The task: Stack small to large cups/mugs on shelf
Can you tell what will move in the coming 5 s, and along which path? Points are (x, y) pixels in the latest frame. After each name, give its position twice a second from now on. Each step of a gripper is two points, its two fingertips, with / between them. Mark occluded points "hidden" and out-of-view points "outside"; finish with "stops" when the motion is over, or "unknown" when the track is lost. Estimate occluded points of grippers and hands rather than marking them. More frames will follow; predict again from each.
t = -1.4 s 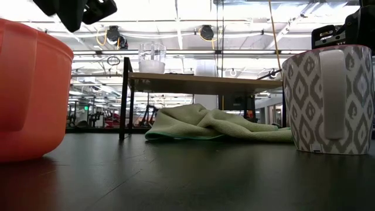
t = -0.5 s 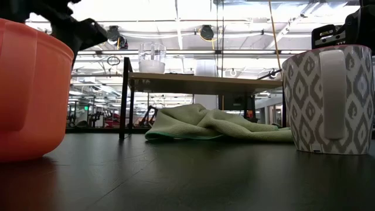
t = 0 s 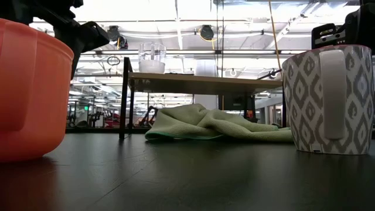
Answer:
orange plastic mug: (22, 91) (21, 91) (20, 91) (20, 90) (48, 36) (52, 18) (70, 3) (70, 11) (59, 30) (98, 22) (114, 25)
left gripper: (30, 69)/(68, 80) (39, 72)/(65, 80) (48, 75)/(62, 80) (54, 74)/(62, 77) (69, 26)/(75, 30) (69, 11)/(75, 15) outside (76, 10)/(80, 13) (66, 26)/(71, 29) (100, 21)/(104, 25) (114, 24)/(117, 27)

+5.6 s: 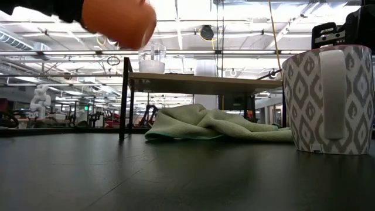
orange plastic mug: (119, 16) (125, 9) (124, 8) (126, 12) (135, 15) (159, 4) (179, 2) (185, 2) (196, 6) (201, 9) (196, 22)
left gripper: (119, 18)/(122, 21) (125, 11)/(128, 13) (124, 10)/(127, 13) (125, 13)/(128, 16) (133, 16)/(136, 19) (155, 4)/(157, 7) (174, 2)/(176, 4) (179, 1)/(181, 3) (189, 4)/(191, 6) (193, 6)/(195, 8) (188, 18)/(188, 21)

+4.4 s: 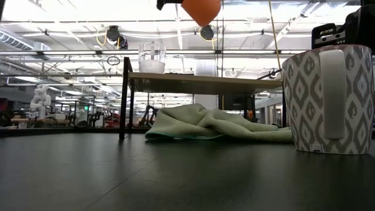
orange plastic mug: (202, 6) (197, 19) (192, 32) (189, 43) (188, 53) (187, 56) (185, 55) (189, 55) (190, 56) (187, 57) (186, 57)
left gripper: (195, 4)/(196, 6) (189, 16)/(189, 18) (183, 28)/(182, 30) (179, 40)/(177, 42) (178, 49)/(176, 50) (177, 53)/(175, 54) (177, 51)/(175, 53) (181, 51)/(179, 53) (182, 52)/(181, 53) (181, 49)/(179, 51) (181, 48)/(179, 49)

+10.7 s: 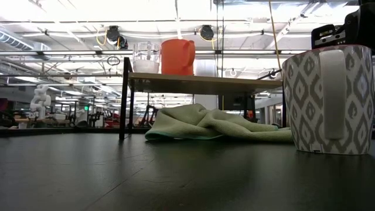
left gripper: outside outside outside (96, 0)/(102, 1) (94, 13)/(100, 15) (91, 34)/(96, 36) (87, 49)/(92, 50) (86, 53)/(92, 53) stops
right gripper: (348, 34)/(322, 42) (348, 34)/(322, 42) (348, 34)/(322, 42) (348, 34)/(322, 42) (348, 34)/(322, 42) (348, 34)/(322, 42) (348, 33)/(322, 41) (348, 28)/(322, 36) (348, 21)/(322, 31) (347, 18)/(322, 30) (336, 18)/(314, 30)

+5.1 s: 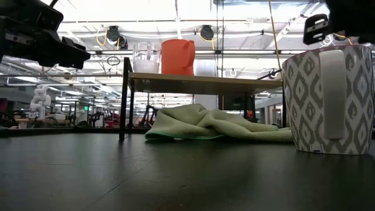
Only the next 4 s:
right gripper: (333, 18)/(312, 30) (318, 1)/(297, 15) (312, 1)/(293, 15) (306, 0)/(289, 14) (301, 0)/(286, 13) (303, 19)/(289, 30) (315, 38)/(298, 51) (322, 66)/(302, 73) (321, 76)/(302, 82)

